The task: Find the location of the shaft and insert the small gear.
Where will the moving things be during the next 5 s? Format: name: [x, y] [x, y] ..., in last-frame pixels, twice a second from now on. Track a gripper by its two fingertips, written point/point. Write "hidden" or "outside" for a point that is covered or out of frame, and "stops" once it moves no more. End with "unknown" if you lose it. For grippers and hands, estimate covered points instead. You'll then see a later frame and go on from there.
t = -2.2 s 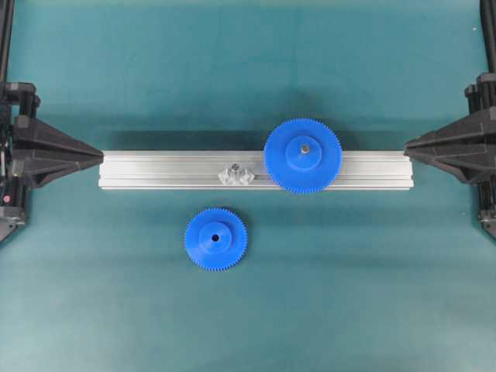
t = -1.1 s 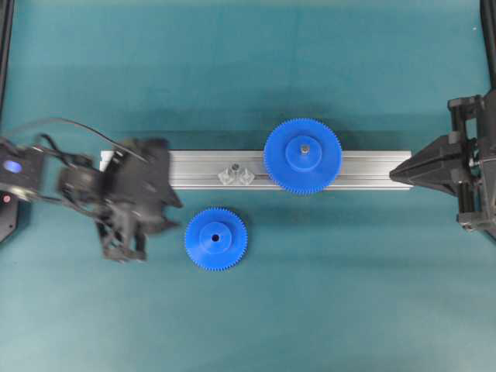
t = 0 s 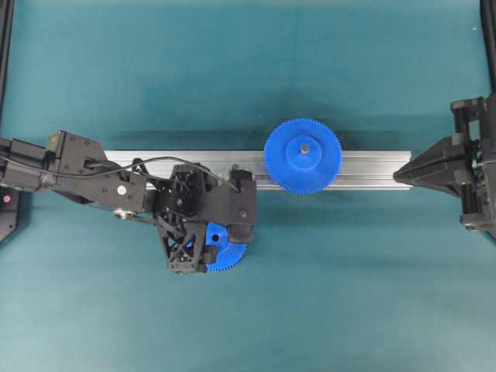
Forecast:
small blue gear: [215, 239] [215, 239] [215, 239] [217, 233] [220, 223] [223, 213] [229, 177] [237, 168] stops
robot's left gripper: [231, 209]/[228, 259] [228, 221]/[223, 271] [233, 219]/[229, 268] [228, 216]/[224, 264] [231, 222]/[228, 258] [240, 205]/[236, 244] [242, 153]/[239, 192] [253, 146]/[252, 183] [256, 145]/[255, 183] [255, 141]/[254, 188] [256, 138]/[255, 188]
robot's right gripper: [397, 173]/[397, 169] [406, 171]/[406, 168] [405, 173]/[405, 169] [405, 173]/[405, 169] [405, 173]/[405, 169] [407, 172]/[407, 168] [409, 170]/[409, 166] [409, 164]/[409, 160] stops

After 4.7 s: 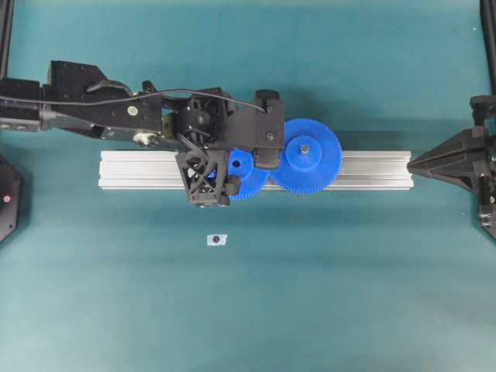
robot's left gripper: [254, 140]/[253, 189] [256, 137]/[255, 187] [262, 124]/[261, 176] [251, 144]/[251, 149] [244, 153]/[244, 156] [244, 154]/[245, 158] [258, 171]/[258, 174] [255, 178]/[255, 182] [242, 158]/[242, 162] [192, 161]/[192, 165] [170, 162]/[170, 166]
robot's right gripper: [412, 164]/[412, 160] [412, 164]/[412, 161] [412, 164]/[412, 161] [412, 164]/[412, 161] [412, 166]/[412, 163] [412, 167]/[412, 163] [414, 166]/[414, 163] [415, 166]/[415, 163] [415, 166]/[415, 162] [416, 167]/[416, 163] [423, 164]/[423, 160]

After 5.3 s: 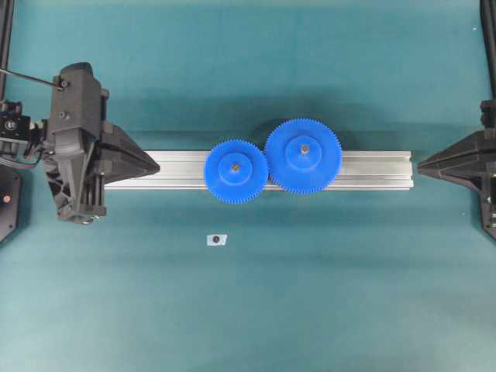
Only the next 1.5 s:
robot's left gripper: [166, 163]/[165, 167] [159, 165]/[158, 169] stops

